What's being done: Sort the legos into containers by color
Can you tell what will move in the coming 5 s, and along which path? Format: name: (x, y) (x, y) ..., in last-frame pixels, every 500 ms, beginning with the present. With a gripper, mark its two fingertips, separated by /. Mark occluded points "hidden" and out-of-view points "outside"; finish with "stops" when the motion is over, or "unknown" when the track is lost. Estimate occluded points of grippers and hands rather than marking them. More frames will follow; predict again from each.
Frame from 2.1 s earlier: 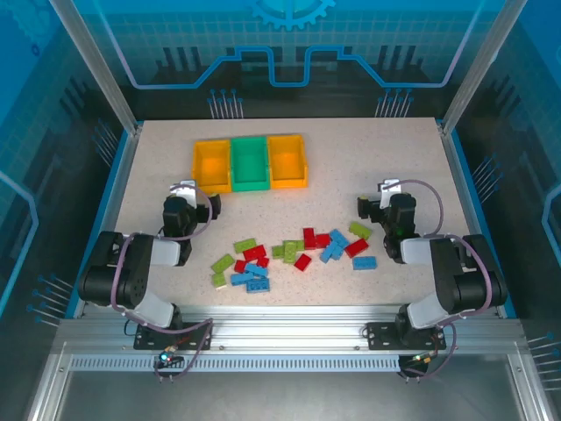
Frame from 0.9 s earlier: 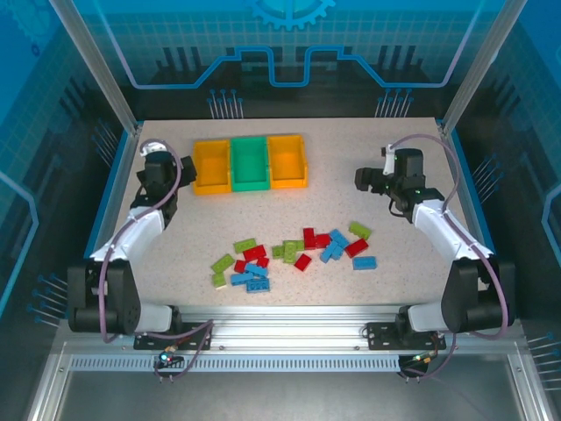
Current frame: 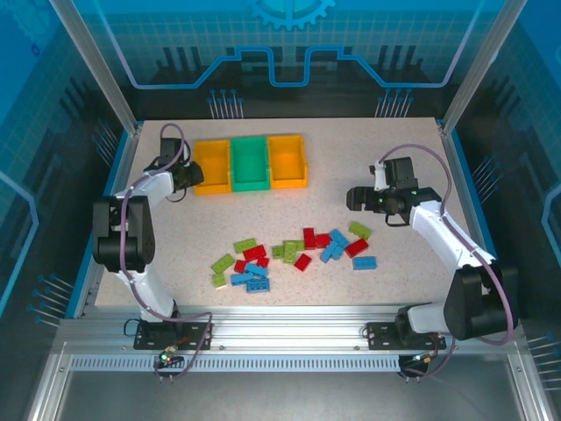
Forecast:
yellow bin: (212, 167) (235, 170) (244, 178) (249, 184) stops
green bin: (250, 164) (272, 167) (282, 174) (288, 181) stops
yellow bin: (288, 161) (310, 164) (320, 171) (326, 178) stops
long green lego brick: (360, 230) (360, 230) (360, 230) (360, 230) (361, 232) (360, 232) hidden hidden hidden hidden (249, 197)
robot's left gripper: (191, 177)/(197, 175) (216, 180)/(219, 179) (229, 189)/(233, 189) (224, 196)/(235, 195) (210, 193)/(231, 190) (202, 209)/(224, 205) (201, 216)/(223, 211) (202, 222)/(224, 217) (205, 225)/(227, 220) (222, 238)/(246, 233) (227, 245)/(251, 239)
robot's right gripper: (352, 199)/(377, 200) (355, 218)/(381, 223) (350, 229)/(375, 237) (348, 232)/(372, 241) (348, 228)/(369, 235) (347, 228)/(365, 233) (308, 199)/(324, 202) (262, 183)/(277, 186) (242, 183)/(258, 187) (237, 181)/(259, 185) (259, 180)/(284, 182)

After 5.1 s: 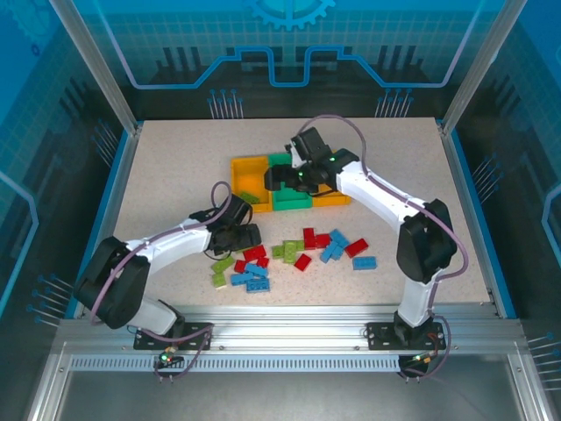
long green lego brick: (245, 246) (245, 246) (245, 246) (251, 240) (253, 237) (257, 236) (261, 238) (261, 238) (261, 238) hidden hidden
robot's left gripper: (228, 246)/(253, 239) (231, 249)/(254, 243) (233, 247)/(254, 242) (241, 240)/(253, 236) (242, 235)/(253, 232) (245, 229)/(254, 227) (249, 228)/(256, 225) (252, 232)/(276, 228) (250, 237)/(274, 235) (248, 239)/(268, 238) (253, 237)/(263, 236)
robot's right gripper: (269, 184)/(294, 186) (296, 204)/(323, 203) (300, 219)/(327, 216) (297, 226)/(325, 221) (297, 226)/(325, 221) (296, 226)/(324, 222) (296, 226)/(325, 221) (300, 226)/(329, 222) (330, 214)/(360, 216) (330, 219)/(360, 222) (331, 220)/(361, 222)

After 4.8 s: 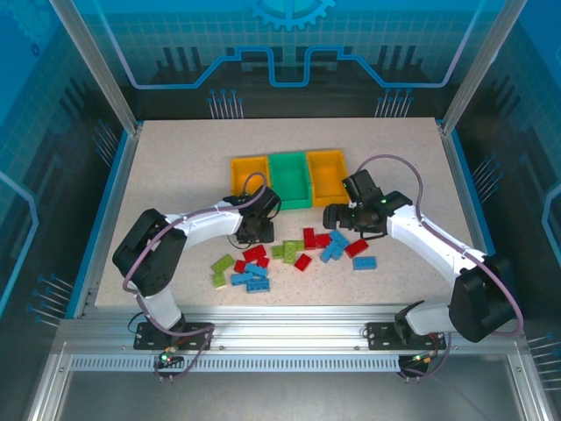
robot's left gripper: (251, 238)/(266, 237) (256, 236)/(261, 236) (257, 233)/(261, 233) (246, 226)/(268, 226) (247, 225)/(276, 227) (251, 230)/(280, 224) (253, 229)/(275, 224) (253, 228)/(270, 224) (238, 199)/(257, 195) (236, 187)/(258, 183) (227, 192)/(256, 187)
robot's right gripper: (331, 220)/(360, 222) (331, 220)/(361, 222) (331, 220)/(361, 222) (317, 227)/(347, 226) (318, 228)/(348, 227) (319, 224)/(349, 224) (326, 221)/(355, 223) (314, 236)/(343, 235) (289, 250)/(318, 247) (280, 248)/(304, 246) (283, 250)/(300, 248)

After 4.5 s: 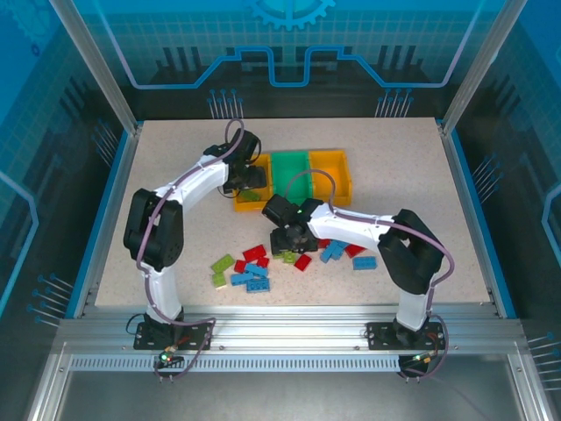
long green lego brick: (289, 252) (285, 243) (280, 234) (275, 225) (262, 182) (261, 187) stops
robot's left gripper: (236, 187)/(258, 183) (226, 193)/(256, 187) (212, 214)/(242, 207) (201, 240)/(231, 230) (202, 264)/(232, 252) (203, 278)/(228, 267) (205, 282)/(227, 272) (212, 281)/(225, 275) (213, 271)/(223, 266) (231, 205)/(241, 202) (246, 178)/(260, 175)
robot's right gripper: (280, 248)/(303, 246) (283, 250)/(300, 248) (286, 247)/(297, 246) (270, 220)/(280, 219) (256, 175)/(265, 175) (245, 174)/(268, 175) (255, 180)/(282, 180) (290, 184)/(318, 185) (302, 192)/(330, 193) (295, 226)/(323, 222) (274, 250)/(295, 245)

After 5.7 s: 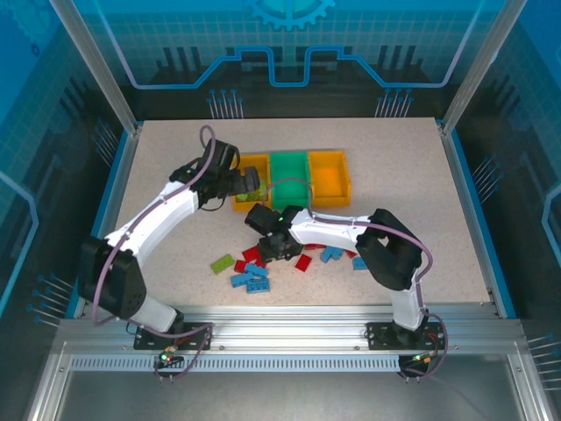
small green lego brick: (276, 252) (276, 252) hidden hidden hidden hidden (248, 181) hidden hidden hidden hidden
long green lego brick: (223, 263) (223, 263) (223, 263) (223, 263) (223, 263) (222, 263) (221, 264) hidden hidden (249, 187) (250, 189)
robot's left gripper: (221, 187)/(251, 180) (207, 216)/(237, 209) (198, 243)/(227, 232) (199, 264)/(227, 250) (205, 272)/(232, 256) (208, 274)/(233, 258) (208, 274)/(228, 262) (216, 244)/(235, 234) (236, 185)/(256, 179) (239, 179)/(261, 173) (237, 185)/(265, 176)
robot's right gripper: (269, 256)/(286, 252) (272, 256)/(283, 253) (259, 231)/(269, 228) (254, 184)/(263, 183) (243, 180)/(265, 179) (253, 182)/(281, 180) (302, 195)/(331, 193) (330, 219)/(358, 219) (335, 237)/(362, 236) (344, 242)/(370, 241) (340, 242)/(366, 230)

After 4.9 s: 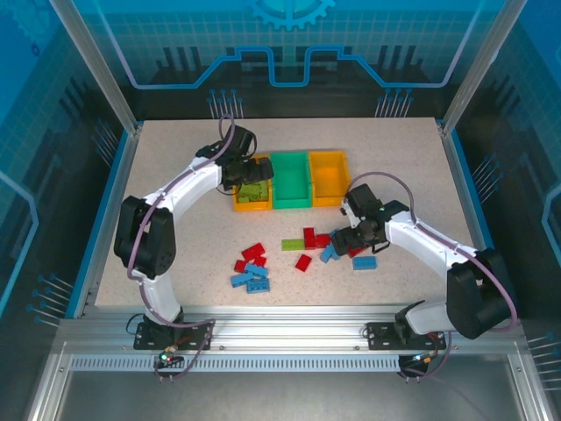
long red lego brick: (356, 247) hidden hidden hidden hidden hidden hidden hidden (330, 182) stops
robot's left gripper: (239, 182)/(265, 174) (237, 183)/(265, 175) (229, 189)/(257, 179) (227, 195)/(254, 186) (238, 210)/(267, 206) (239, 223)/(269, 222) (238, 228)/(268, 228) (236, 231)/(265, 229) (237, 241)/(267, 240) (235, 251)/(265, 244) (236, 258)/(264, 247)
robot's right gripper: (341, 246)/(368, 236) (345, 250)/(367, 232) (349, 259)/(366, 242) (350, 250)/(364, 238) (323, 205)/(340, 198) (306, 183)/(323, 182) (317, 177)/(335, 179) (317, 175)/(341, 178) (315, 174)/(341, 177) (327, 180)/(356, 181) (347, 182)/(364, 182)

